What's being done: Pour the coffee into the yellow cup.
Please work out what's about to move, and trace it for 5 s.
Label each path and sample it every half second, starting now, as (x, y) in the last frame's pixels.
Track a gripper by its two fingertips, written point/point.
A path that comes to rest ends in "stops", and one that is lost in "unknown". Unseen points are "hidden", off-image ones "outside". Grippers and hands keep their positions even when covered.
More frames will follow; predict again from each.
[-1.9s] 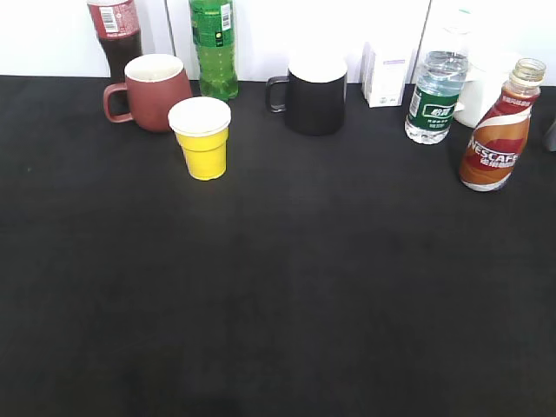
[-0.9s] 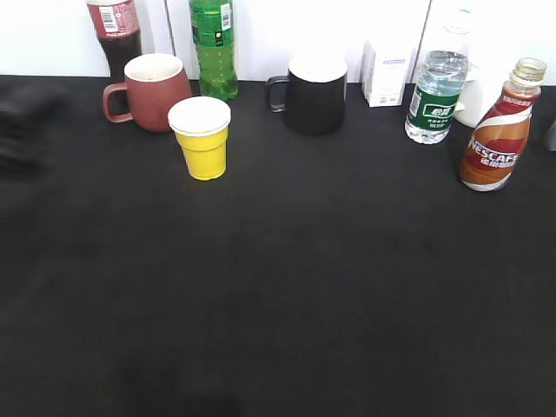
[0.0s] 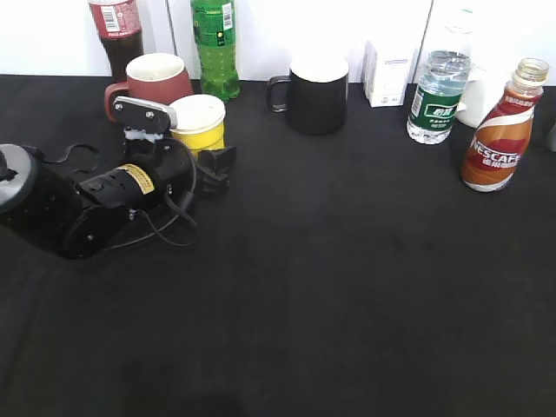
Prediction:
yellow paper cup: (199, 135) (287, 165) (313, 173) (313, 173) (313, 173) (345, 181) (396, 181) (426, 180) (427, 182) (429, 184) (430, 194)
Nescafe coffee bottle: (501, 128) (501, 128) (501, 128) (501, 128) (506, 127) (506, 86) (512, 67) (515, 63) (513, 68) (513, 71) (513, 74)
robot's left gripper: (208, 149)/(234, 157) (323, 185)/(335, 209) (328, 192)/(338, 217) (328, 192)/(338, 218) (328, 192)/(338, 218) (340, 194)/(350, 223) (421, 184)/(437, 217) (431, 201)/(444, 238) (431, 201)/(443, 238) (435, 201)/(446, 239) (437, 217)/(444, 257)
robot's right gripper: outside outside outside (495, 176)/(550, 177) (467, 142)/(506, 141) (464, 116)/(505, 100) (477, 79)/(511, 24) (484, 82)/(506, 23) (487, 81)/(504, 22) stops

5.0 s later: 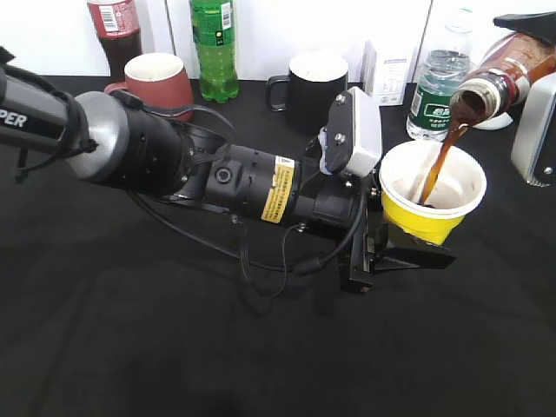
yellow paper cup: (430, 195) (429, 196) (429, 197) (429, 198) (395, 177) (311, 125) (235, 111) (209, 128) stops
Nescafe coffee bottle: (513, 74) (513, 74) (513, 74) (512, 75) (515, 69) (525, 53) (528, 48) (529, 46) (529, 63) (524, 130) (520, 132)
robot's left gripper: (437, 217)/(444, 257) (436, 219)/(445, 257) (435, 221)/(445, 259) (435, 221)/(445, 259) (431, 207)/(444, 242) (344, 142)/(361, 163) (239, 124)/(258, 138) (218, 139)/(240, 150) (195, 155)/(228, 170) (174, 139)/(208, 158) (145, 179)/(181, 190)
robot's right gripper: (489, 80)/(502, 22) (490, 80)/(502, 22) (490, 79)/(502, 22) (493, 77)/(503, 20) (489, 76)/(511, 17) (478, 58)/(522, 36) (478, 57)/(522, 36) (477, 56)/(521, 35) (482, 57)/(526, 45) (482, 149)/(523, 147) (502, 192)/(554, 189)

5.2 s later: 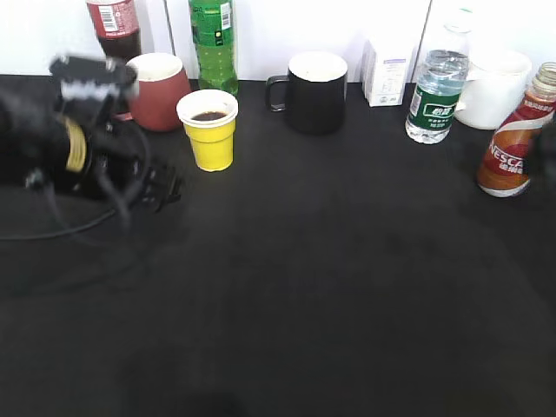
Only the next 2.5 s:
robot's left gripper: (129, 179)/(173, 188) outside outside stops
robot's right gripper: (531, 167)/outside outside outside stops

